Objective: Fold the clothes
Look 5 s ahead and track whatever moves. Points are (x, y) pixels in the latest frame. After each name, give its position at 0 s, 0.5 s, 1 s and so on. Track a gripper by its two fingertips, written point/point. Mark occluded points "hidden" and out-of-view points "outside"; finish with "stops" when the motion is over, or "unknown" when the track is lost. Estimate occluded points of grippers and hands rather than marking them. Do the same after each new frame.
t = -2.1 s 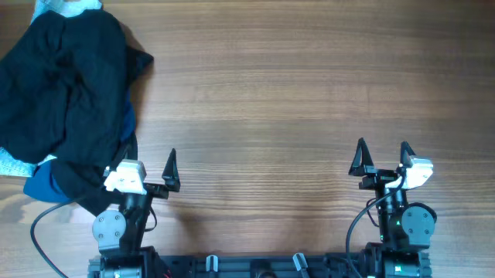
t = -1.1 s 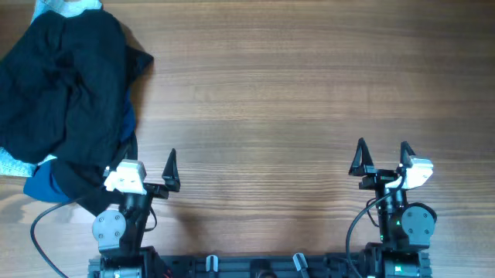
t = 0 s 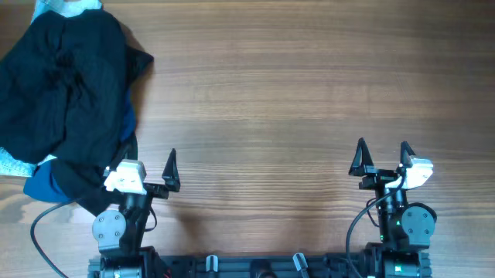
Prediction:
robot's left gripper: (131, 145)/(172, 149) (131, 145)/(172, 149) (131, 145)/(172, 149) (131, 145)/(172, 149) (131, 145)/(172, 149) (137, 141)/(176, 148) (110, 87)/(156, 89) (107, 49)/(152, 46) (78, 31)/(124, 24) (33, 37)/(73, 23) (27, 59)/(60, 47)
robot's right gripper: (363, 139)/(403, 142) (363, 139)/(403, 142) (363, 139)/(403, 142) (363, 139)/(403, 142) (366, 138)/(405, 143) (368, 133)/(410, 130) (351, 59)/(391, 43) (326, 15)/(346, 6) (316, 14)/(335, 4) (253, 50)/(280, 38) (251, 58)/(279, 47)

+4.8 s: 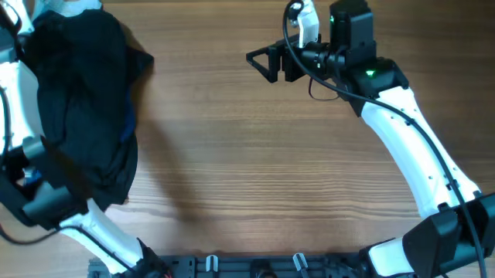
black shorts: (67, 93) (67, 91) (65, 82) (126, 79) (187, 76) (247, 73) (246, 72) (246, 73) (255, 85) (263, 96) (265, 106)
robot's left gripper: (25, 44)/(63, 31) (49, 60)/(57, 57) (33, 28)/(33, 28) outside (229, 12)/(229, 12) (239, 13)/(239, 13) (240, 11)/(240, 11) (237, 12)/(243, 12) (221, 11)/(256, 15) (215, 11)/(245, 14) (222, 59)/(241, 60)
robot's right gripper: (250, 57)/(278, 45) (253, 57)/(281, 46) (255, 42)/(285, 30) (329, 32)/(358, 30) (353, 53)/(378, 59) (320, 48)/(332, 60) (286, 44)/(294, 61) (289, 41)/(289, 41) (349, 65)/(350, 65) (343, 74)/(343, 74) (324, 84)/(324, 84)

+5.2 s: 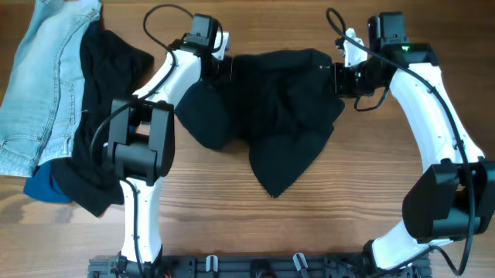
black shorts: (265, 110) (275, 130) (275, 130) (275, 130) (269, 118) (257, 96) (266, 89) (277, 99) (276, 107) (270, 110) (269, 113)
robot's left gripper: (221, 79)/(237, 80) (231, 112)/(244, 112) (241, 26)/(267, 32) (278, 49)/(301, 59) (298, 70)/(299, 70) (264, 11)/(264, 11) (246, 1)/(246, 1) (255, 34)/(255, 34) (248, 23)/(249, 23) (211, 20)/(227, 21) (181, 56)/(218, 57)
robot's right gripper: (324, 87)/(325, 88) (324, 88)/(325, 88) (324, 89)/(325, 89) (324, 90)/(324, 90) (323, 88)/(324, 88) (323, 69)/(323, 69) (347, 56)/(347, 56) (387, 78)/(387, 78) (351, 39)/(351, 39) (322, 24)/(334, 23) (328, 52)/(361, 57)

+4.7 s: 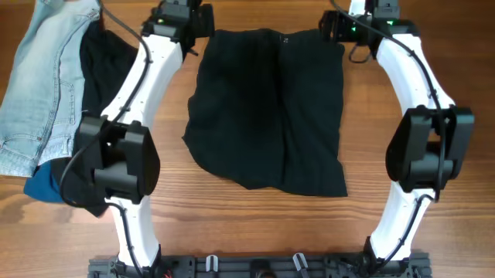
black shorts: (269, 113) (269, 113) (269, 113) (269, 113) (269, 113) (267, 112) (257, 111) stops
robot's left gripper: (169, 20)/(205, 19) (182, 83)/(216, 83) (186, 128)/(213, 124) (193, 133)/(206, 131) (183, 135)/(201, 132) (194, 137)/(194, 136) (160, 105)/(160, 105) (160, 103)/(160, 103) (160, 101)/(160, 101) (141, 107)/(141, 107) (159, 130)/(161, 129)
robot's right gripper: (321, 26)/(355, 26) (333, 71)/(368, 78) (331, 86)/(363, 91) (330, 93)/(360, 97) (330, 91)/(360, 95) (330, 92)/(359, 96) (319, 118)/(343, 121) (300, 152)/(320, 157) (308, 165)/(309, 165) (343, 150)/(343, 150) (347, 149)/(349, 150)

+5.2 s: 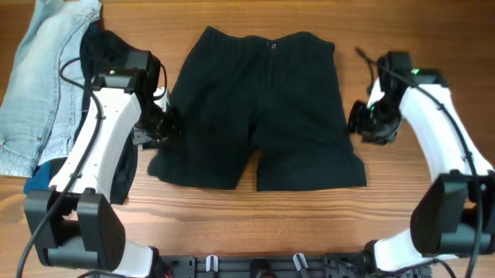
black shorts: (258, 115) (257, 116) (257, 116) (257, 116) (257, 115) (257, 114) (260, 101) (268, 82) stops
robot's left gripper: (163, 146)/(185, 140) (164, 84)/(199, 76) (177, 28)/(210, 23) (191, 31)/(221, 29) (193, 42)/(222, 40) (206, 35)/(210, 35) (206, 8)/(206, 8) outside outside (151, 36)/(193, 30) (151, 44)/(193, 38)
robot's right gripper: (347, 129)/(364, 136) (346, 63)/(378, 68) (336, 34)/(365, 35) (312, 45)/(336, 46) (312, 46)/(332, 48) (321, 40)/(323, 40) (326, 11)/(326, 11) outside (321, 16)/(355, 18) (295, 96)/(316, 100) (304, 124)/(304, 124)

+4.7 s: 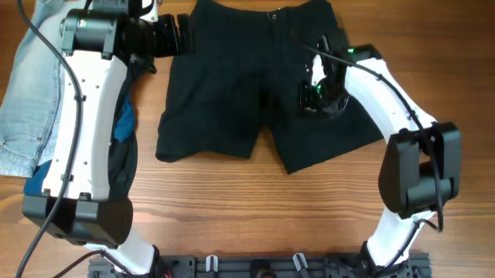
black shorts: (268, 86) (268, 86) (272, 86) (289, 86) (300, 90) (300, 90) (300, 90) (300, 90) (303, 90) (311, 87) (314, 84)
robot's left gripper: (151, 44)/(193, 37) (151, 44)/(193, 37) (151, 38)/(193, 32) (151, 35)/(193, 28) (150, 26)/(192, 20) (81, 33)/(120, 13) (12, 62)/(44, 31) (20, 62)/(53, 31) (28, 59)/(61, 29) (62, 37)/(99, 14) (118, 27)/(154, 15)
robot's right gripper: (301, 113)/(301, 113) (311, 123)/(312, 123) (320, 114)/(320, 114) (367, 102)/(368, 102) (370, 62)/(377, 66) (261, 118)/(277, 116) (246, 161)/(263, 155) (240, 164)/(265, 161) (273, 167)/(274, 167) (305, 138)/(305, 138) (322, 129)/(322, 130)

